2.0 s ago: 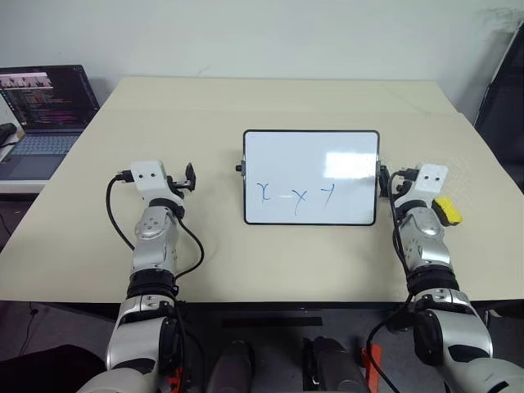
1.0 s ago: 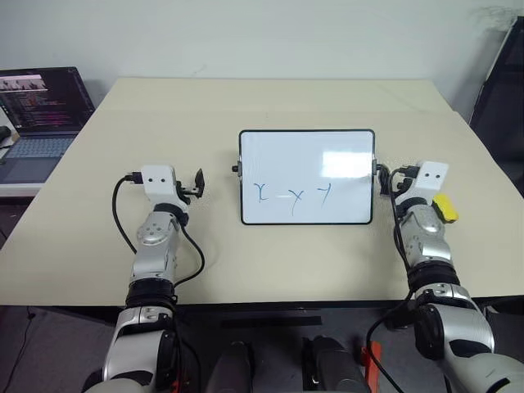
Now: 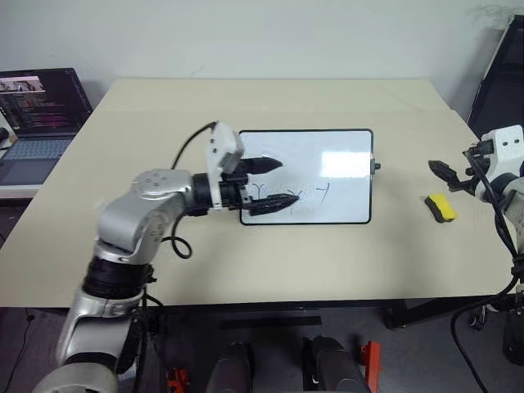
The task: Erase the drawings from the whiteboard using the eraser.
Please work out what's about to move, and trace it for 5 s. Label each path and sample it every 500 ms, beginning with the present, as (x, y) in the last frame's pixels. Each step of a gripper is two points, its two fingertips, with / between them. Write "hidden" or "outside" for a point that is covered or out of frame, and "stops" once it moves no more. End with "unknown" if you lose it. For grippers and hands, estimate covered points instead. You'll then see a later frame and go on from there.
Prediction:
yellow and black eraser: (442, 209) (442, 209) (442, 209) (440, 204) (436, 193) (431, 182) (398, 159) (326, 156) (260, 168) (255, 178) (257, 194)
left gripper: (299, 197)/(283, 164) (337, 222)/(323, 189) (358, 234)/(343, 200) (350, 232)/(335, 199) (333, 227)/(319, 195) (318, 222)/(304, 191) (262, 211)/(245, 179) (217, 208)/(195, 178) (207, 218)/(183, 188) (211, 222)/(187, 190) (211, 217)/(186, 186)
right gripper: (428, 161)/(467, 149) (428, 180)/(467, 164) (429, 193)/(461, 179) (426, 197)/(449, 189) (426, 191)/(444, 183) (426, 185)/(440, 177) (391, 165)/(406, 153) (319, 165)/(331, 149) (254, 178)/(261, 161) (253, 186)/(258, 171) (256, 202)/(259, 186)

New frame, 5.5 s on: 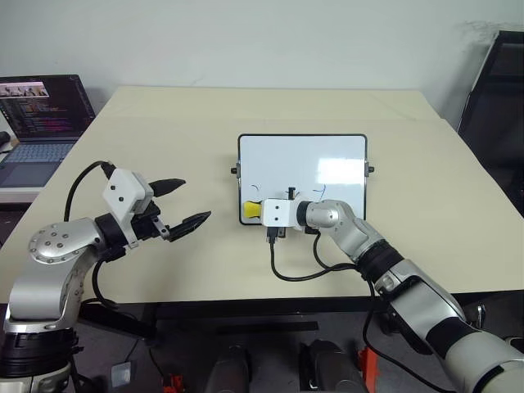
yellow and black eraser: (260, 210) (270, 170) (275, 164) (315, 179) (383, 186) (401, 183) (402, 183) (399, 183) (393, 181) (302, 178) (271, 168)
left gripper: (211, 212)/(186, 181) (213, 212)/(189, 182) (215, 210)/(191, 179) (220, 205)/(196, 173) (225, 208)/(204, 175) (224, 211)/(203, 179) (227, 209)/(207, 176) (234, 205)/(216, 171) (240, 199)/(221, 163) (238, 202)/(221, 165) (235, 211)/(217, 174)
right gripper: (259, 218)/(260, 201) (268, 178)/(271, 161) (272, 171)/(277, 154) (308, 187)/(314, 169) (376, 195)/(383, 177) (391, 192)/(399, 174) (392, 193)/(400, 174) (389, 193)/(397, 174) (384, 190)/(392, 171) (295, 186)/(301, 168) (268, 176)/(275, 160)

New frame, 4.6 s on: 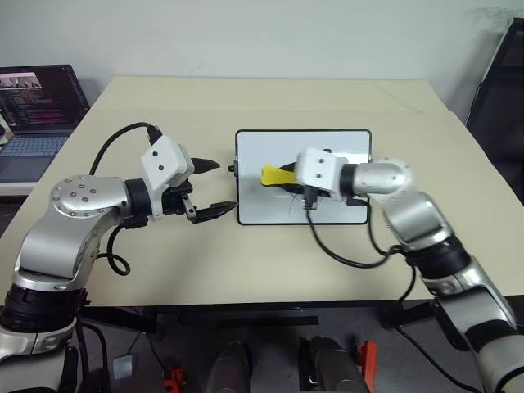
yellow and black eraser: (279, 177) (269, 166) (282, 192) (290, 198) (293, 183) (316, 176) (398, 158) (397, 151) (395, 151) (328, 156) (328, 170)
left gripper: (237, 203)/(220, 165) (234, 213)/(216, 176) (233, 212)/(215, 175) (233, 211)/(215, 175) (233, 210)/(215, 173) (232, 210)/(214, 173) (229, 210)/(211, 173) (228, 209)/(210, 173) (228, 209)/(210, 173) (232, 210)/(215, 173) (232, 212)/(215, 176)
right gripper: (273, 185)/(279, 167) (267, 174)/(273, 158) (280, 199)/(285, 183) (288, 206)/(292, 189) (290, 191)/(294, 174) (310, 184)/(316, 166) (388, 167)/(397, 148) (387, 160)/(396, 142) (386, 160)/(395, 142) (320, 164)/(331, 147) (322, 176)/(332, 162)

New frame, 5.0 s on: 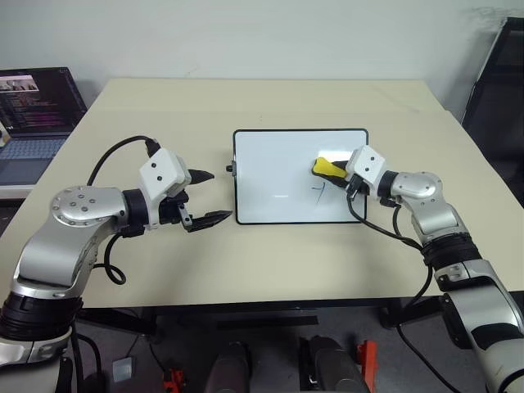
yellow and black eraser: (328, 170) (320, 192) (315, 200) (323, 138) (317, 210) (327, 193) (394, 176) (445, 200) (445, 206) (445, 206) hidden
left gripper: (232, 212)/(215, 176) (232, 212)/(215, 176) (232, 212)/(215, 176) (232, 210)/(215, 174) (232, 209)/(215, 172) (233, 208)/(216, 171) (294, 220)/(280, 183) (346, 234)/(337, 195) (337, 218)/(324, 181) (281, 139)/(249, 115) (199, 164)/(157, 163)
right gripper: (322, 176)/(332, 162) (316, 199)/(323, 184) (313, 207)/(317, 192) (319, 145)/(327, 130) (314, 217)/(318, 201) (323, 201)/(328, 185) (389, 182)/(401, 170) (439, 204)/(455, 195) (432, 196)/(456, 186) (410, 149)/(445, 139) (394, 165)/(429, 163)

